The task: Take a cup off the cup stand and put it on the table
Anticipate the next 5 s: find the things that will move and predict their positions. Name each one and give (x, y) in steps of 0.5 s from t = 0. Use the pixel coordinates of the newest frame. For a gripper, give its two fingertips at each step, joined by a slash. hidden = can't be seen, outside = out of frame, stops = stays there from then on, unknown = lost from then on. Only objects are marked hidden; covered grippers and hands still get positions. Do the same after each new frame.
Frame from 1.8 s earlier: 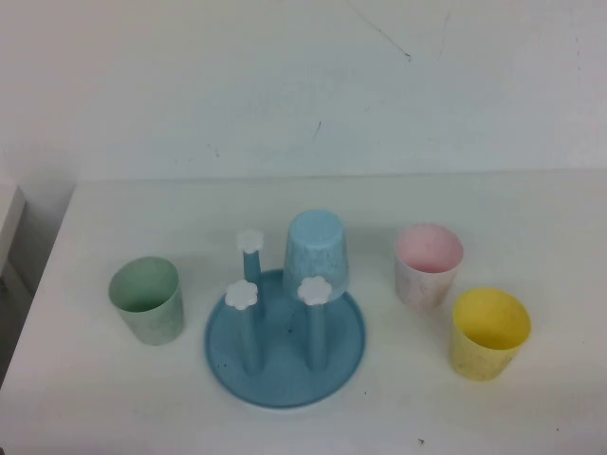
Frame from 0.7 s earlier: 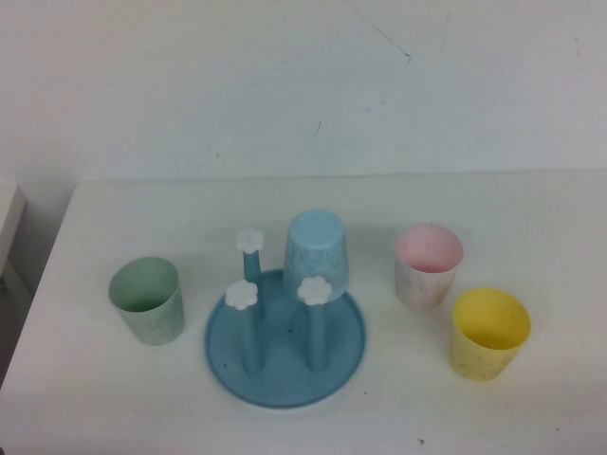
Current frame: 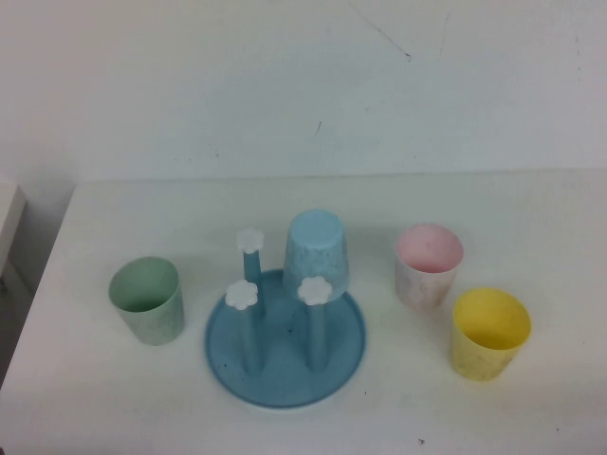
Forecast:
robot's right gripper: outside outside outside outside outside outside outside outside outside (463, 230)/(463, 230) (382, 219)/(385, 212)

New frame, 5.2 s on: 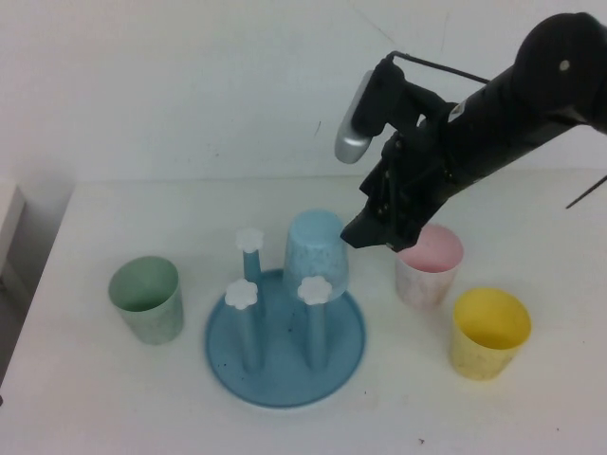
light blue cup: (317, 256) (317, 256) (316, 257) (316, 259) (314, 204) (246, 128) (212, 142) (134, 165) (93, 179) (82, 190) (79, 207)
robot's right gripper: (351, 237)/(366, 197) (307, 236)/(330, 191) (298, 253)/(321, 212) (302, 256)/(319, 222) (302, 201)/(321, 162) (250, 110)/(276, 79) (233, 111)/(255, 85) (156, 121)/(179, 106) (102, 145)/(125, 136) (101, 144)/(122, 135) (104, 173)/(121, 164)

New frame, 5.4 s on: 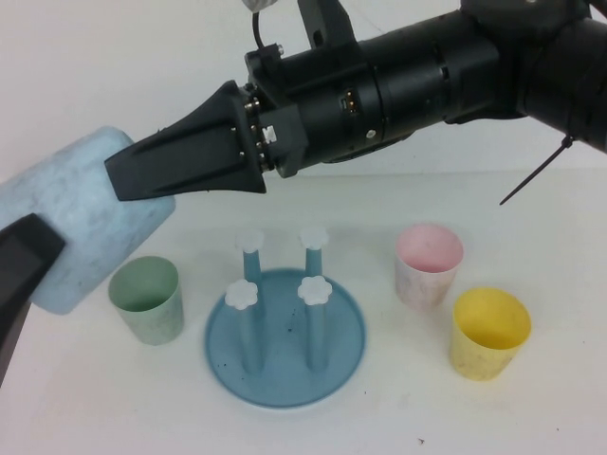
light blue cup: (76, 220) (100, 258) (74, 315) (86, 343) (109, 360) (136, 364) (142, 371) (148, 377) stops
robot's left gripper: outside (30, 254)/(30, 254) (45, 323)/(46, 323) (93, 352)/(94, 352) (133, 343)/(134, 343) (178, 352)/(180, 352) (175, 356)/(199, 364) (170, 338)/(188, 342) (101, 267)/(102, 267) outside outside
robot's right gripper: (107, 181)/(120, 172) (130, 148)/(145, 148) (327, 110)/(327, 110) (572, 148)/(572, 147) outside outside outside outside outside outside outside

